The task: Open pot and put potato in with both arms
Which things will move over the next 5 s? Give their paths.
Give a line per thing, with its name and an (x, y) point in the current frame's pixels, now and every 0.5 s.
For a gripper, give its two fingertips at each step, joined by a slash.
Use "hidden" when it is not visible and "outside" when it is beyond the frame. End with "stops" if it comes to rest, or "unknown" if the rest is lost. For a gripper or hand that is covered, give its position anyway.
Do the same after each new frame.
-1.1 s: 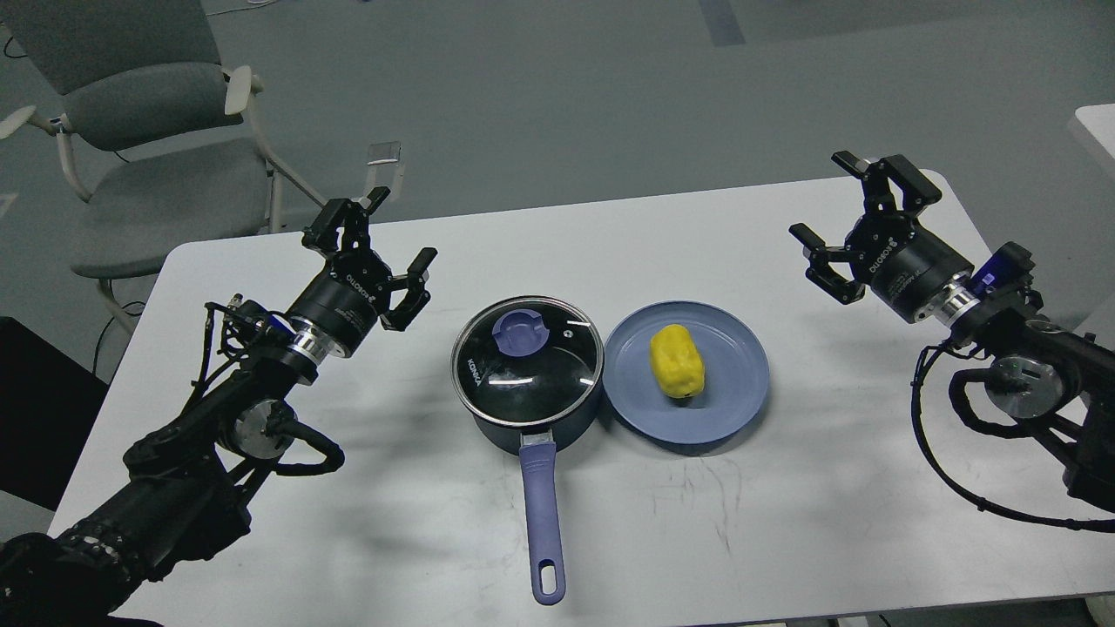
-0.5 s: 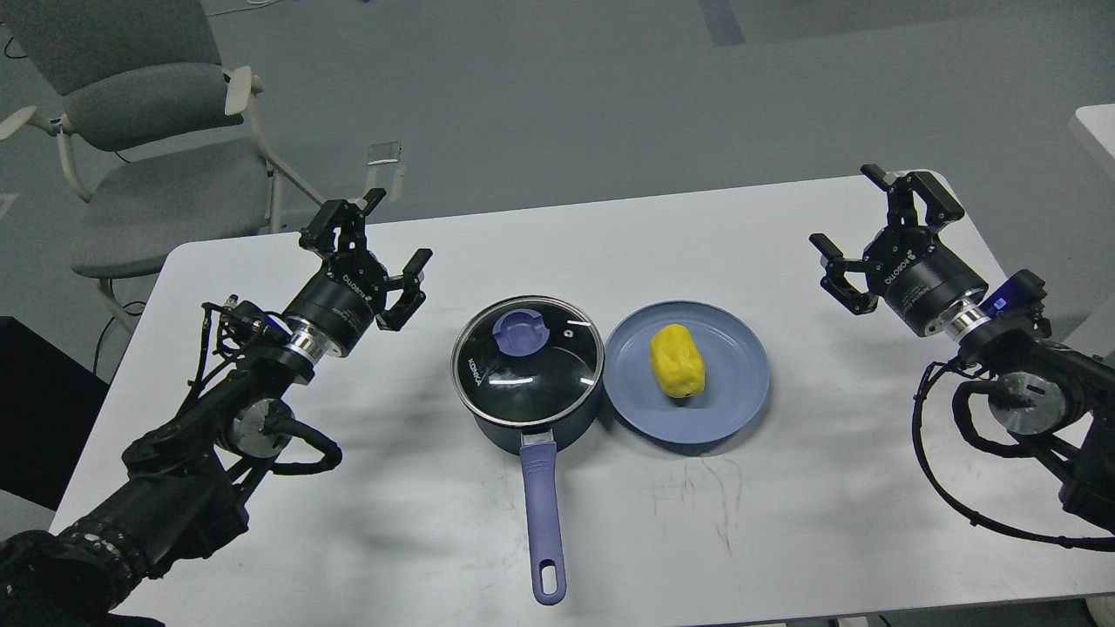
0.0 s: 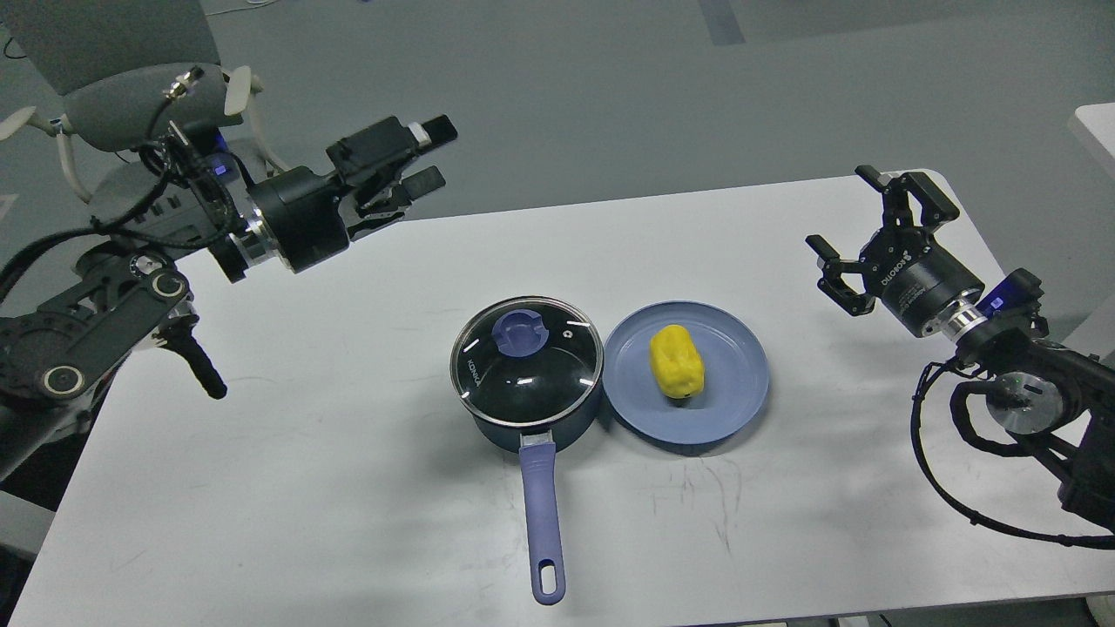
glass lid with blue knob: (528, 361) (528, 361) (528, 361) (528, 361) (479, 366) (408, 373) (338, 380) (349, 388) (340, 401) stops
robot's left gripper: (450, 127)/(442, 172) (519, 335)/(478, 288) (523, 365)/(484, 318) (541, 369)/(502, 323) (538, 349)/(527, 335) (484, 286)/(475, 277) (346, 371)/(335, 363) (358, 377)/(346, 369) (356, 396)/(321, 377) (358, 330)/(308, 318) (369, 219)/(326, 229)
robot's right gripper: (856, 176)/(810, 239) (857, 170)/(811, 234) (862, 170)/(816, 234) (863, 171)/(816, 235) (863, 173)/(817, 236) (863, 170)/(817, 234) (864, 170)/(818, 234) (872, 170)/(826, 233) (874, 171)/(827, 235) (886, 139)/(843, 207) (720, 169)/(755, 203)

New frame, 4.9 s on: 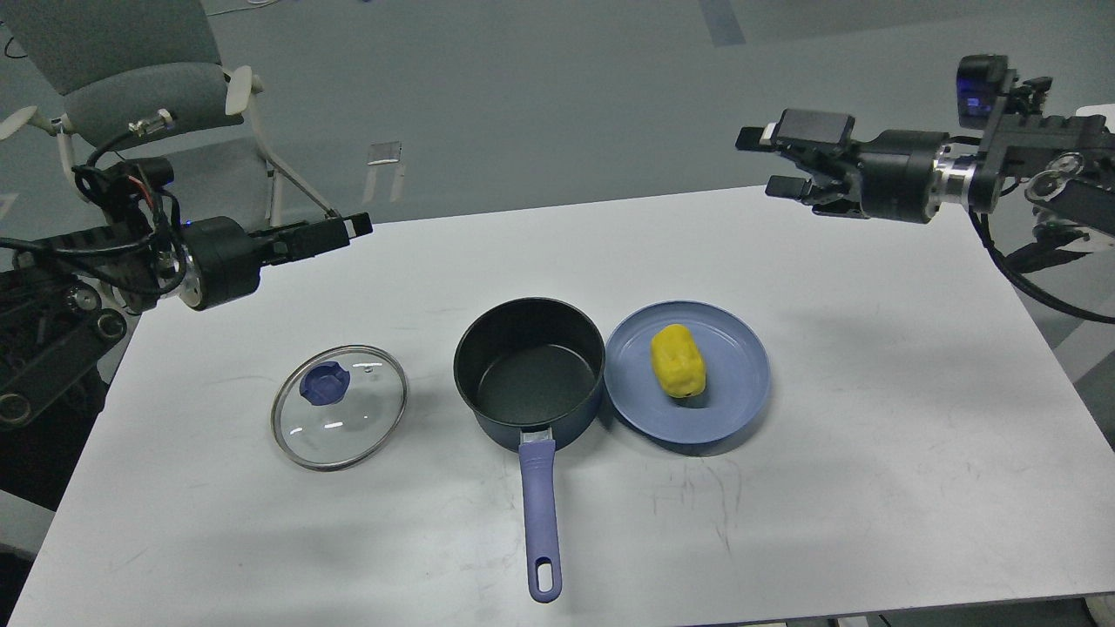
yellow potato: (678, 361) (678, 361) (678, 361) (678, 361) (678, 360) (668, 351) (585, 302) (549, 330) (552, 338) (552, 393) (508, 386)
robot's left gripper: (369, 222)/(326, 231) (369, 193)/(330, 209) (370, 183)/(331, 199) (366, 182)/(327, 198) (366, 183)/(326, 198) (364, 183)/(324, 198) (362, 182)/(323, 198) (352, 181)/(312, 197) (350, 181)/(310, 197) (353, 182)/(313, 197) (409, 154)/(364, 154)
robot's right gripper: (750, 135)/(773, 184) (678, 311)/(728, 294) (663, 364)/(709, 333) (666, 367)/(710, 338) (663, 376)/(702, 349) (678, 370)/(690, 363) (588, 319)/(600, 310) (551, 349)/(564, 340) (544, 363)/(581, 337) (529, 352)/(576, 324) (556, 208)/(607, 215)

